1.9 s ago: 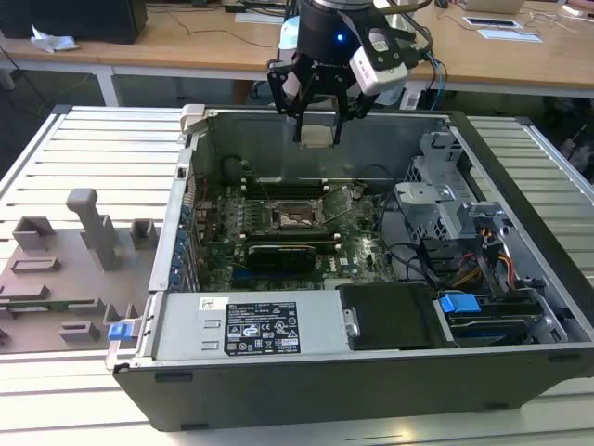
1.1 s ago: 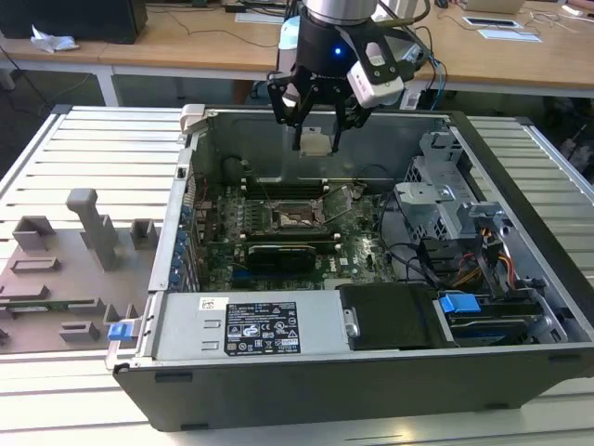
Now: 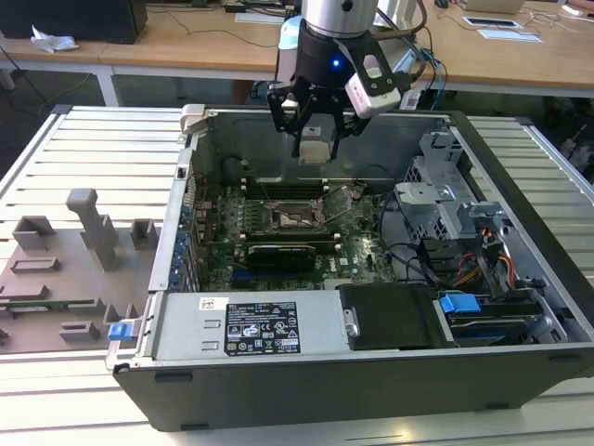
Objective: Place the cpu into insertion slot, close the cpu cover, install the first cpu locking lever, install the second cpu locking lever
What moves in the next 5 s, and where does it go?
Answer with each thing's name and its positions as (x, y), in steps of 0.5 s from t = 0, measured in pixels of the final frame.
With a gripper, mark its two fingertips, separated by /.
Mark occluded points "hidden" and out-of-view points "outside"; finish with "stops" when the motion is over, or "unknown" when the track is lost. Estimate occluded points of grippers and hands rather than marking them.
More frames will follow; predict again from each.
square silver CPU: (315, 152) (314, 155) (314, 157) (314, 159) (313, 161) (313, 163) (313, 164) (312, 167) (312, 170) (312, 172) (311, 175)
gripper: (330, 155)/(298, 154) (329, 158)/(298, 156) (329, 159)/(298, 158) (329, 161)/(297, 160) (328, 163)/(297, 162) (328, 165)/(297, 164) (328, 167)/(297, 165) (327, 170)/(297, 168) (327, 172)/(296, 171) (326, 175)/(296, 173) (326, 177)/(296, 176)

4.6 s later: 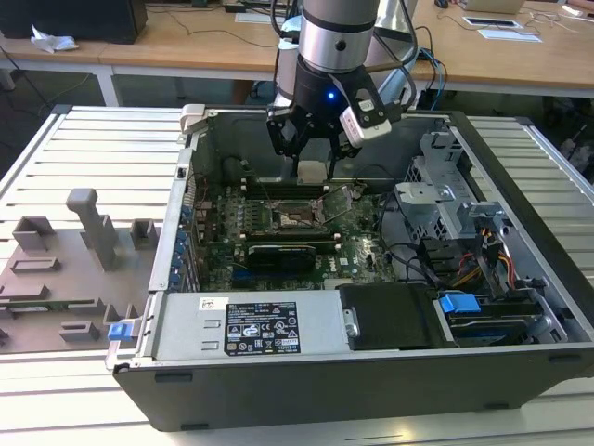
square silver CPU: (312, 173) (311, 175) (311, 177) (311, 179) (311, 181) (310, 186) stops
gripper: (326, 175)/(296, 174) (326, 178)/(296, 176) (326, 180)/(296, 178) (325, 182)/(296, 180) (325, 184)/(295, 182) (324, 189)/(295, 187) stops

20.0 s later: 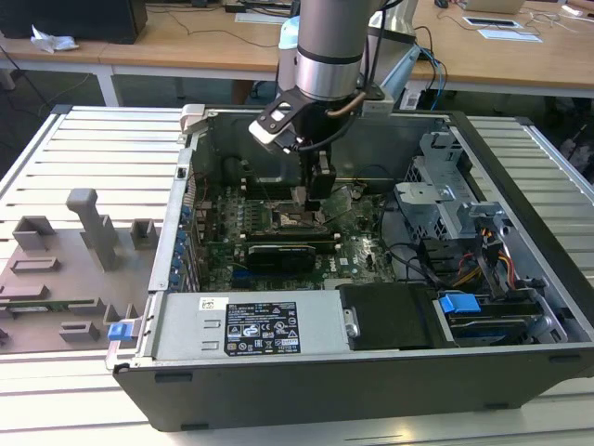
square silver CPU: (305, 196) (305, 196) (305, 196) (302, 196) (301, 196) (301, 198) (301, 200) (301, 202) (300, 204) (299, 207) (298, 210)
gripper: (311, 208)/(307, 189) (310, 208)/(308, 189) (309, 209)/(307, 190) (306, 208)/(305, 189) (305, 208)/(303, 189) (304, 210)/(303, 191) (304, 212)/(302, 193) (304, 214)/(302, 195) (304, 216)/(302, 197) (303, 217)/(302, 199) (300, 220)/(299, 201)

